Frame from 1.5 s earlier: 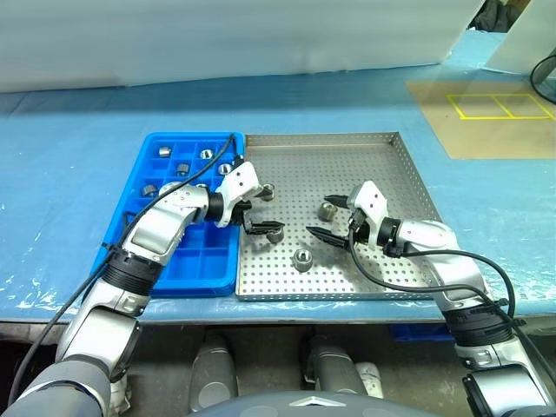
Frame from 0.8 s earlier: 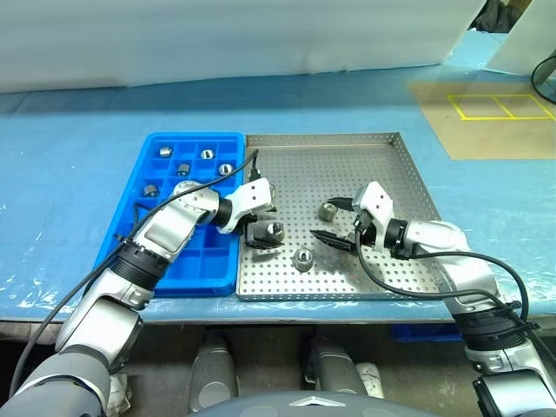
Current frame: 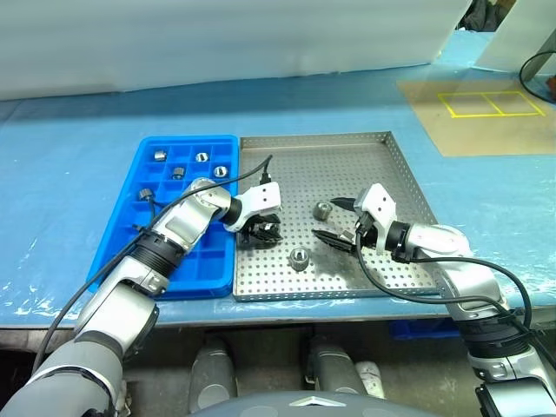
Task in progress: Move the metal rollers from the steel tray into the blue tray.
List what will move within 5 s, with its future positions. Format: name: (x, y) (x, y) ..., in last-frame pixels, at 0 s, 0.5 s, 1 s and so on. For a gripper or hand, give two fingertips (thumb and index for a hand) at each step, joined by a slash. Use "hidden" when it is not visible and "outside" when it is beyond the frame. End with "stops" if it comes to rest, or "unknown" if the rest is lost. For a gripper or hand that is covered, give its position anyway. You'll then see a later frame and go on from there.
metal roller: (270, 230) (217, 220) (164, 209) (147, 216) hidden hidden hidden (134, 236) hidden hidden hidden
metal roller: hidden hidden (282, 192) (281, 192) (276, 192) (267, 192) (267, 192) (267, 193) (263, 186) (263, 186) (262, 192)
metal roller: (299, 259) (306, 260) (313, 262) (315, 262) (310, 261) (303, 260) stops
metal roller: (346, 238) (352, 243) (359, 248) (361, 250) (361, 250) hidden hidden hidden hidden hidden hidden
left gripper: (282, 238)/(281, 222) (229, 220)/(222, 213) (175, 203)/(163, 204) (167, 192)/(142, 198) (227, 170)/(192, 163) (269, 180)/(243, 163) (272, 188)/(257, 174) (276, 195)/(271, 185) (274, 183)/(268, 175) (262, 195)/(267, 176) (260, 203)/(268, 186)
right gripper: (312, 230)/(330, 201) (301, 231)/(316, 200) (289, 232)/(301, 199) (287, 232)/(298, 200) (294, 231)/(308, 200) (302, 233)/(319, 203) stops

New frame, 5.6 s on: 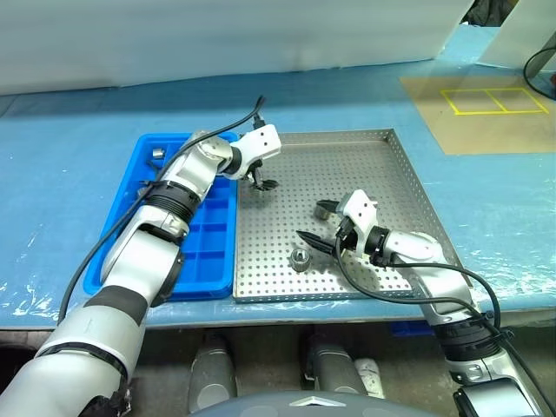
metal roller: (260, 184) (256, 178) (256, 174) (255, 164) (265, 147) stops
metal roller: (300, 260) (300, 260) (297, 260) (296, 260) (298, 260) (298, 260) (300, 260) (300, 260) (300, 260) (301, 258) (305, 246)
left gripper: (278, 184)/(268, 159) (251, 191)/(257, 170) (246, 194)/(257, 171) (246, 174)/(254, 161) (253, 170)/(249, 159) (257, 170)/(252, 150) (278, 174)/(267, 153) (302, 218)/(293, 195) (307, 258)/(301, 231) (313, 276)/(307, 248) (310, 254)/(307, 239)
right gripper: (296, 231)/(316, 202) (295, 232)/(316, 204) (296, 234)/(316, 207) (296, 233)/(317, 206) (293, 232)/(314, 204) (291, 232)/(312, 205) (295, 230)/(317, 203) (308, 233)/(328, 203) (321, 253)/(338, 220) (324, 254)/(341, 222) (320, 247)/(338, 214)

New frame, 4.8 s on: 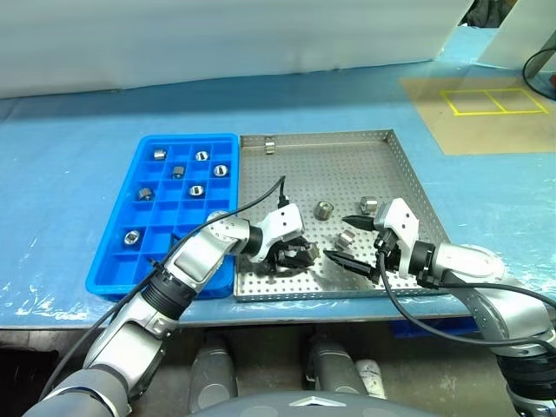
metal roller: (270, 148) (268, 147) (272, 147) (288, 147) (291, 147) (288, 147) (283, 157) (267, 162) (261, 174) (300, 226) (342, 255)
metal roller: (308, 253) (301, 235) (257, 196) (183, 187) (166, 187) (179, 195) (185, 203) hidden hidden hidden (168, 212)
metal roller: (323, 210) (322, 210) (324, 211) hidden hidden hidden hidden (336, 215) (331, 211) (328, 210) (324, 209)
metal roller: (346, 239) (344, 238) hidden (360, 249) (359, 249) hidden hidden hidden hidden (350, 240) (347, 239)
metal roller: (369, 205) (367, 204) hidden hidden (388, 212) (386, 212) (386, 212) (384, 211) hidden hidden (370, 204)
left gripper: (314, 262)/(311, 246) (305, 242)/(300, 229) (262, 202)/(252, 190) (192, 191)/(177, 185) (175, 189)/(161, 185) (187, 193)/(173, 190) (198, 204)/(172, 192) (236, 184)/(203, 172) (267, 180)/(235, 166) (285, 196)/(257, 174) (305, 222)/(286, 194)
right gripper: (323, 251)/(341, 218) (316, 240)/(333, 208) (303, 235)/(317, 202) (289, 234)/(300, 202) (287, 236)/(299, 204) (290, 236)/(302, 204) (291, 236)/(303, 204) (294, 231)/(308, 199) (300, 229)/(316, 198) (311, 231)/(330, 202) (316, 235)/(337, 207)
hand on the right: outside outside outside outside (550, 259)/(546, 248) (378, 178)/(361, 166) (314, 162)/(299, 152) (311, 159)/(297, 148) (276, 171)/(267, 161) (327, 181)/(312, 173) (364, 176)/(354, 172)

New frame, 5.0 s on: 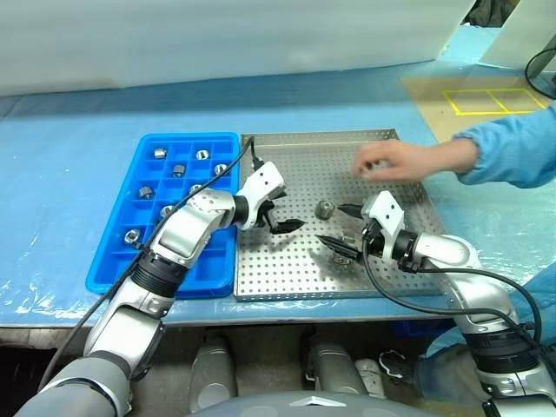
metal roller: (342, 255) (341, 254) (341, 254) (338, 253) (339, 253) (339, 253) (339, 253) (339, 254) (343, 259) (346, 263) (333, 243)
metal roller: (324, 209) (324, 209) (325, 209) (320, 203) (319, 203) (339, 197) (349, 199) stops
metal roller: (347, 239) (347, 239) (346, 238) (343, 238) (344, 237) (344, 237) (344, 238) (344, 238) (345, 241) (346, 244) (329, 227)
left gripper: (305, 222)/(286, 194) (317, 235)/(300, 205) (336, 248)/(328, 214) (333, 221)/(316, 195) (330, 216)/(318, 196) (324, 205)/(318, 198) (342, 207)/(329, 193) (350, 229)/(337, 212) (353, 243)/(341, 229) (354, 247)/(343, 235) (335, 228)/(326, 219)
right gripper: (316, 235)/(337, 207) (332, 232)/(353, 202) (336, 238)/(358, 210) (340, 236)/(364, 209) (339, 237)/(363, 209) (337, 238)/(360, 210) (336, 238)/(358, 210) (336, 243)/(358, 215) (337, 248)/(359, 221) (338, 250)/(360, 224) (342, 238)/(364, 213)
hand on the right: (364, 176)/(354, 172) (473, 229)/(453, 222) (352, 235)/(338, 228) (520, 273)/(478, 234) outside outside outside outside outside outside outside

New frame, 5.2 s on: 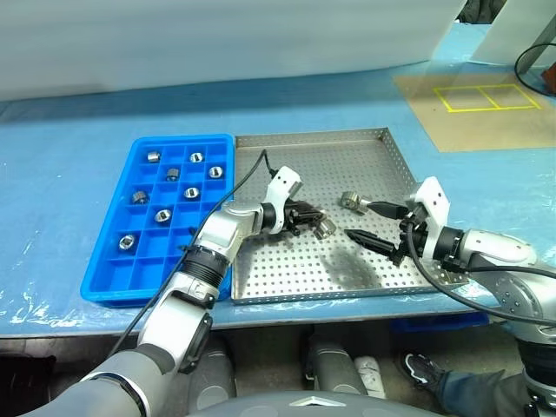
metal roller: (325, 228) (323, 217) (324, 207) (326, 198) (330, 192) (334, 195) (344, 198) (340, 194) (331, 187) (329, 181) (326, 183)
metal roller: (350, 200) (350, 199) (351, 198) (351, 196) (347, 199) (348, 202) (358, 203) (354, 200) (347, 194) stops
metal roller: (317, 215) (314, 205) (315, 197) (315, 189) (317, 185) (320, 187) (328, 192) (326, 188) (318, 179) (312, 172) (309, 174)
metal roller: (364, 206) hidden hidden hidden (404, 194) (407, 194) hidden (407, 193) (407, 193) hidden hidden
left gripper: (322, 215)/(315, 208) (318, 206)/(311, 200) (316, 199)/(310, 194) (314, 192)/(308, 189) (313, 190)/(307, 186) (313, 182)/(303, 175) (325, 179)/(317, 169) (321, 181)/(312, 171) (307, 179)/(298, 170) (301, 187)/(291, 178) (312, 189)/(291, 182)
right gripper: (344, 230)/(367, 205) (333, 228)/(351, 208) (324, 219)/(336, 207) (315, 210)/(321, 206) (310, 213)/(323, 197) (322, 204)/(339, 189) (335, 201)/(354, 194) (328, 197)/(346, 192) (335, 198)/(349, 190) (331, 194)/(349, 184) (329, 197)/(346, 187)

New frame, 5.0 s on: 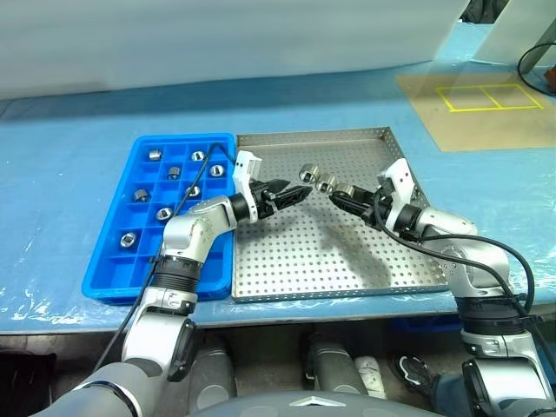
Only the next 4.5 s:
metal roller: (326, 183) (319, 184) (318, 184) (307, 174) (289, 157) (248, 134) (276, 146) (296, 169) (304, 183) (311, 193)
metal roller: (344, 192) (338, 193) (336, 193) (334, 193) (333, 193) (334, 196) (331, 205) (321, 249) (321, 246) (319, 245)
metal roller: (309, 174) (302, 173) (300, 172) (290, 164) (273, 149) (229, 129) (257, 137) (279, 158) (287, 172) (295, 182)
left gripper: (312, 189)/(291, 182) (312, 180)/(302, 175) (311, 174)/(303, 171) (299, 161)/(291, 160) (278, 144)/(271, 144) (239, 119)/(233, 123) (269, 128)/(262, 130) (292, 150)/(285, 152) (301, 167)/(293, 166) (309, 178)/(301, 176)
right gripper: (329, 197)/(346, 187) (322, 198)/(339, 188) (320, 198)/(337, 188) (319, 199)/(336, 189) (317, 198)/(334, 189) (320, 202)/(336, 192) (316, 209)/(331, 199) (308, 193)/(326, 178) (304, 192)/(320, 178) (299, 195)/(312, 181)

